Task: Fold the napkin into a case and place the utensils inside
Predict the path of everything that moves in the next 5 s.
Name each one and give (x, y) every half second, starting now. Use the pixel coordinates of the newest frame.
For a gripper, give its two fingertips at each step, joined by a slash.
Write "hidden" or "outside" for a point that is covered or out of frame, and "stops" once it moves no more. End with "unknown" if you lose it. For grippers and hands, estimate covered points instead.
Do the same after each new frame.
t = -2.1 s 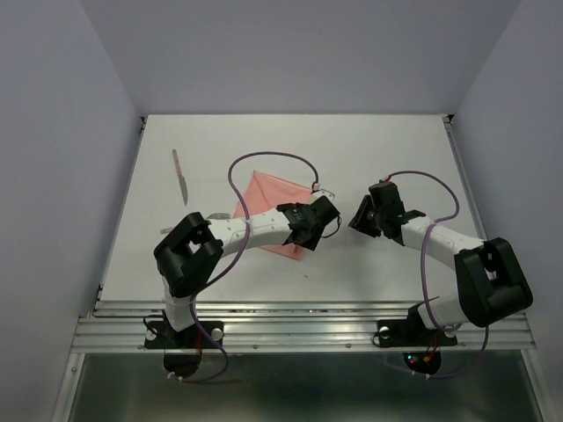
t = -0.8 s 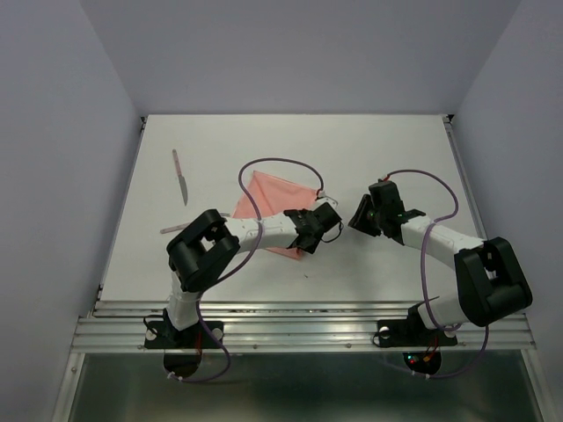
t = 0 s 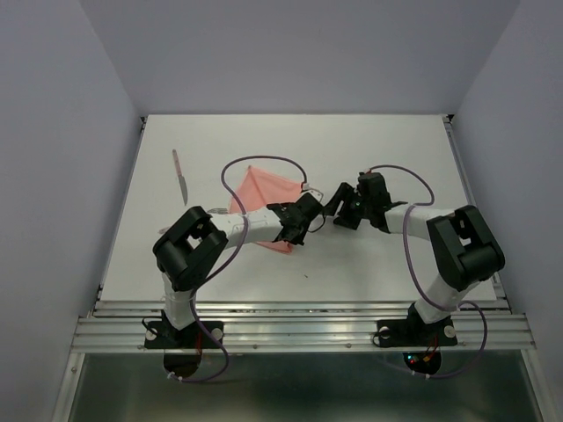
pink napkin: (267, 209) (266, 209) (265, 207) (266, 207) (267, 207) (267, 207) (267, 207) (268, 206) (268, 204) (269, 203) (297, 192)
robot's left gripper: (293, 236)/(293, 236) (292, 236)/(292, 236) (292, 231)/(292, 231) (282, 231)/(300, 240) (287, 238)/(304, 250) (285, 238)/(297, 246) (285, 238)/(298, 248) (287, 239)/(294, 246) (285, 239)/(290, 243) (286, 239)/(286, 239) (299, 208)/(299, 208)
robot's right gripper: (319, 212)/(331, 221) (305, 200)/(316, 211) (299, 199)/(305, 205) (303, 205)/(303, 205) (303, 204)/(303, 204) (303, 204)/(303, 204) (303, 204)/(303, 204) (303, 204)/(303, 204) (303, 204)/(303, 204) (305, 202)/(305, 202) (312, 176)/(312, 176)

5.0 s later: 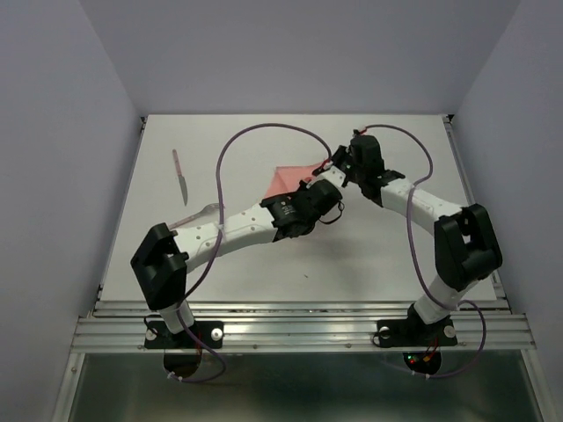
pink napkin: (297, 192) (339, 180) (344, 199) (349, 217) (349, 226) (343, 225) (338, 225) (337, 226) stops
robot's left gripper: (300, 204)/(300, 204) (325, 196)/(325, 196) (385, 236)/(385, 236) (360, 229)/(360, 229) (319, 217)/(319, 217) (311, 228)/(311, 228) (307, 235)/(307, 235) (306, 241)/(306, 241) (303, 245)/(303, 245) (287, 238)/(307, 239) (288, 197)/(302, 194)
robot's right gripper: (313, 173)/(313, 173) (349, 152)/(349, 152) (410, 182)/(410, 182) (377, 174)/(377, 174) (332, 173)/(332, 173) (317, 183)/(317, 183) (310, 191)/(310, 191) (303, 196)/(309, 196) (300, 180)/(319, 179) (335, 174)/(355, 176) (345, 180)/(365, 183)

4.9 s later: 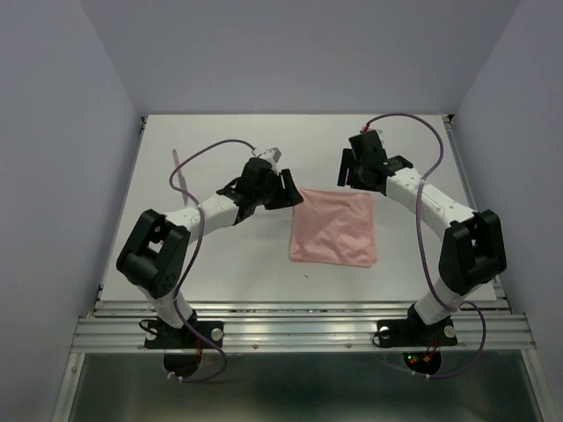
robot's left gripper: (288, 201)/(302, 199) (288, 203)/(302, 199) (296, 202)/(296, 202) (292, 199)/(306, 195) (297, 192)/(304, 190) (299, 192)/(299, 192) (296, 191)/(296, 191) (295, 191)/(295, 191) (294, 191)/(294, 191) (281, 187)/(295, 182) (281, 187)/(295, 183)
robot's right gripper: (344, 181)/(363, 184) (349, 191)/(368, 194) (367, 195)/(381, 199) (372, 198)/(378, 201) (368, 196)/(373, 199) (369, 196)/(369, 196) (370, 198)/(370, 198) (371, 199)/(371, 199) (371, 199)/(371, 199) (370, 189)/(370, 189) (352, 192)/(352, 192)

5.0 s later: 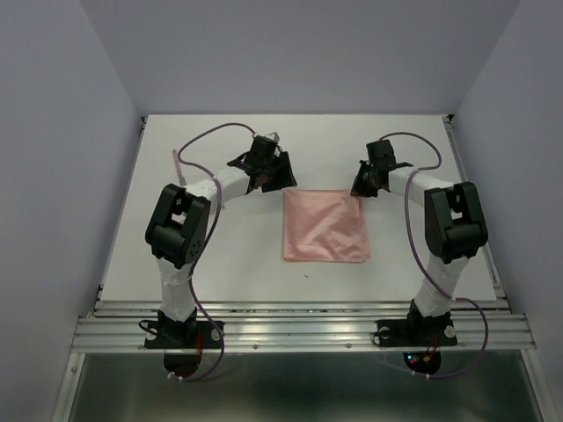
robot's left gripper: (282, 188)/(296, 184) (323, 190)/(323, 190) (329, 202)/(329, 202) (332, 197)/(332, 197) (334, 195)/(334, 195) (333, 194)/(333, 194) (332, 194)/(332, 194) (332, 194)/(332, 194) (330, 194)/(330, 194) (316, 205)/(316, 205) (314, 208)/(314, 208)
robot's right gripper: (351, 193)/(351, 193) (353, 187)/(353, 187) (352, 188)/(366, 191) (352, 191)/(367, 193) (352, 190)/(363, 191) (352, 191)/(352, 191) (346, 185)/(346, 185) (328, 188)/(328, 188) stops

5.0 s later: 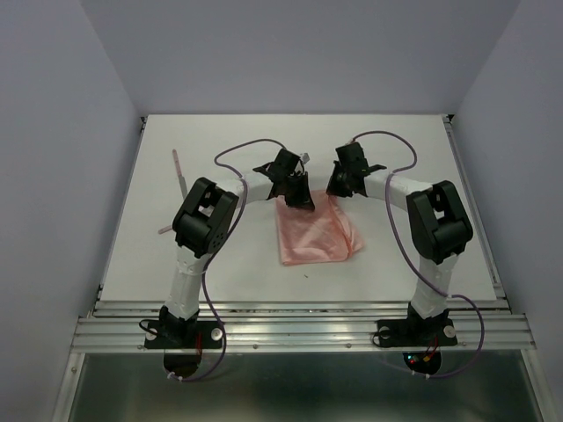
pink napkin: (316, 228) (313, 229) (311, 229) (307, 228) (300, 226) stops
robot's left gripper: (314, 208)/(314, 208) (314, 207)/(314, 207) (314, 207)/(314, 207) (305, 208)/(305, 208) (298, 206)/(298, 206) (298, 206)/(298, 206) (298, 205)/(298, 205) (287, 215)/(296, 213) (304, 215)/(314, 212) (310, 233)/(315, 232) (311, 233)/(311, 233)
robot's right gripper: (329, 191)/(329, 191) (319, 190)/(319, 190) (314, 192)/(314, 192) (313, 191)/(313, 191) (313, 192)/(313, 192) (308, 193)/(308, 193) (306, 192)/(306, 192) (306, 191)/(306, 191) (306, 191)/(306, 191) (306, 191)/(306, 191) (302, 190)/(314, 194)

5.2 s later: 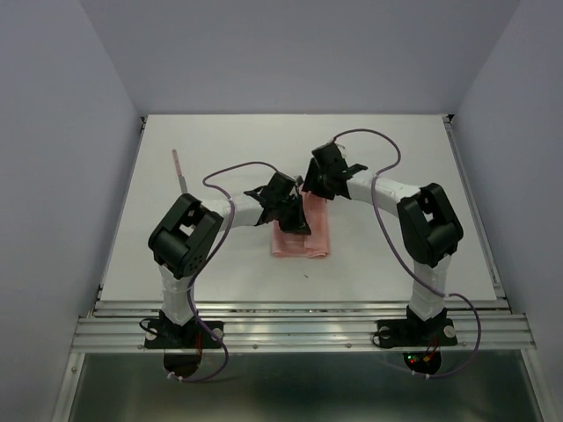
robot's left gripper: (310, 232)/(310, 232) (309, 234)/(309, 234) (308, 234)/(308, 234) (296, 218)/(314, 215) (299, 201)/(318, 197) (298, 195)/(309, 192) (301, 193)/(303, 193) stops
robot's right gripper: (304, 189)/(317, 193) (323, 207)/(323, 207) (322, 239)/(322, 239) (320, 239)/(320, 239) (320, 238)/(320, 238) (320, 239)/(320, 239) (319, 239)/(319, 239) (319, 224)/(321, 224) (309, 187)/(318, 191) (306, 185)/(311, 187) (306, 188)/(306, 188)

